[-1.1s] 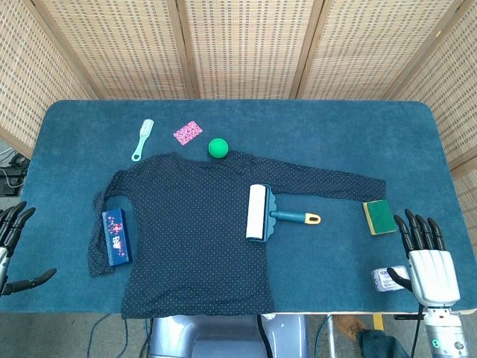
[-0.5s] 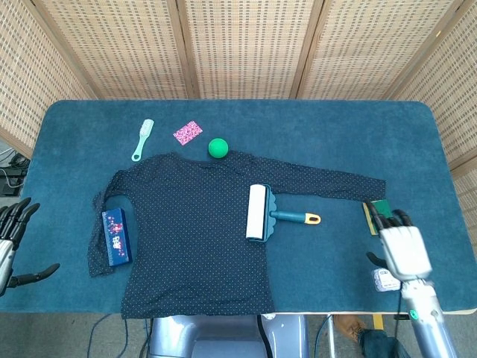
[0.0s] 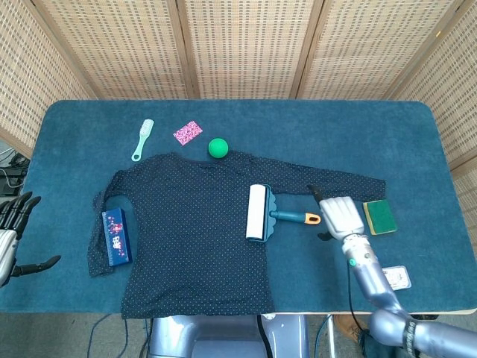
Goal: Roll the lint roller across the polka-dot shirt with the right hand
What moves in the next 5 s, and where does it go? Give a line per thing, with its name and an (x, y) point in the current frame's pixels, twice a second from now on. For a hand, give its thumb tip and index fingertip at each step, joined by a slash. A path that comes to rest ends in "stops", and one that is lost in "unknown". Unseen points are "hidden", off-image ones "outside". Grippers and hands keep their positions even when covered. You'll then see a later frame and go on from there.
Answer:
teal lint roller: (271, 214) (271, 214) (271, 214) (271, 214) (269, 211) (270, 203) (268, 199) (244, 214) (217, 231) (230, 225) (261, 207)
right robot hand: (318, 235)/(309, 186) (295, 230)/(291, 200) (294, 226)/(290, 202) (292, 225)/(288, 203) (287, 219)/(282, 200) (286, 206)/(277, 192) (282, 200)/(271, 189) (260, 208)/(247, 202) (234, 219)/(221, 217) (248, 213)/(234, 211) (280, 197)/(265, 195)

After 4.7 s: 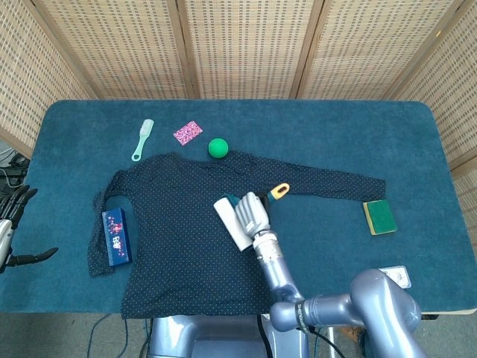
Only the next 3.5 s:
teal lint roller: (244, 216) (272, 202) (232, 223) (202, 247) (238, 223) (268, 210) (274, 209) (274, 210)
left robot hand: (58, 248)/(37, 189) (60, 248)/(39, 189) (60, 248)/(39, 189) (60, 248)/(39, 189) (61, 248)/(42, 190) (64, 250)/(44, 191) (63, 254)/(45, 194) (62, 259)/(43, 198)
right robot hand: (263, 205)/(249, 202) (291, 192)/(277, 189) (251, 211)/(237, 209) (221, 232)/(208, 231) (257, 210)/(244, 209) (290, 199)/(275, 195) (295, 211)/(284, 177) (321, 239)/(314, 187)

